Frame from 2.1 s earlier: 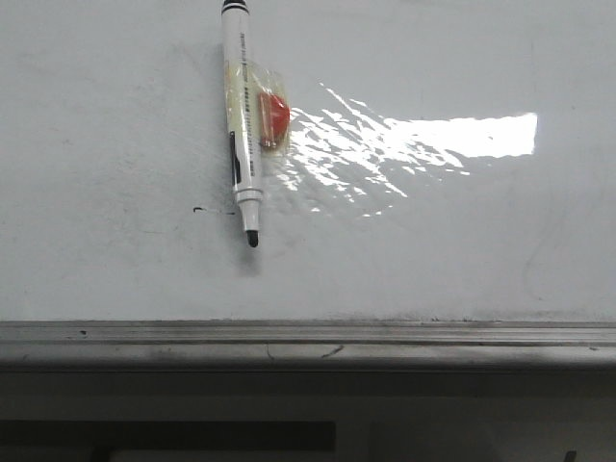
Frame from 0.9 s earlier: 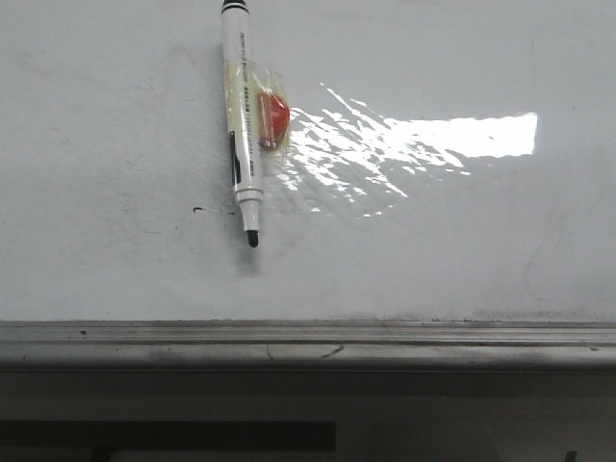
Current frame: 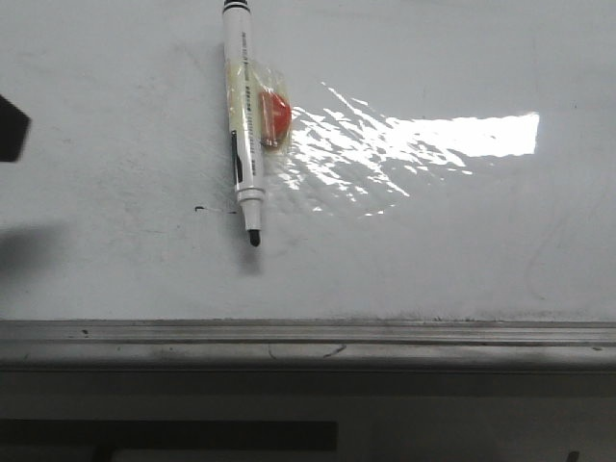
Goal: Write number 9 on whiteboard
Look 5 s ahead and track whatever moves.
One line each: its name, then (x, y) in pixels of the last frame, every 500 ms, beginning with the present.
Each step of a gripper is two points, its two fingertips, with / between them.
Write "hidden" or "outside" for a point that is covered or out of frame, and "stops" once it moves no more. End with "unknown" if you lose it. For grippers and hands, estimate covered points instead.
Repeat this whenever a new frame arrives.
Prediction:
white marker with taped red magnet: (244, 118) (244, 118) (252, 121) (291, 140) (338, 164) (390, 174) (450, 140) hidden (468, 9) (455, 37) (472, 5)
left gripper: (24, 141)/(0, 168) (282, 196)/(209, 218) (265, 205)/(230, 214) (272, 242)/(250, 228) (284, 287)/(271, 247) (291, 298)/(283, 241) (281, 202)/(269, 159) outside outside outside outside
right gripper: outside outside outside outside outside (395, 126)/(422, 107) (414, 72)/(452, 53) outside outside (441, 10)/(467, 0) outside

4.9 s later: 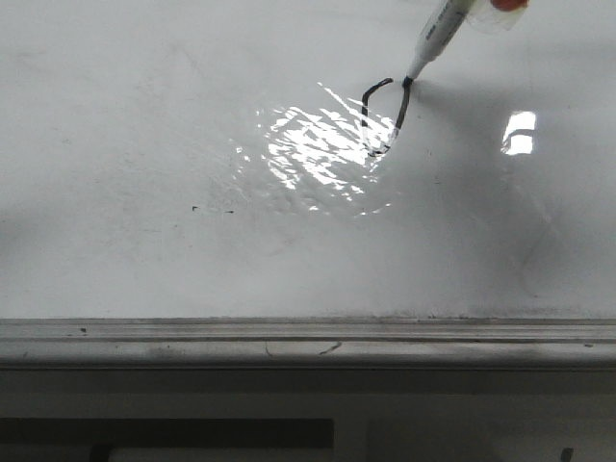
white marker with taped red magnet: (468, 0) (487, 25) (506, 51) (440, 44) (403, 66) (322, 115) (232, 106) (209, 86) (200, 109) stops
left gripper: outside outside (162, 62)/(96, 53) (319, 155)/(253, 114) (400, 237)/(355, 185) (330, 256)/(290, 226) (252, 206)/(213, 196) (238, 164)/(196, 162) (250, 144)/(177, 146) (123, 23)/(19, 40) outside

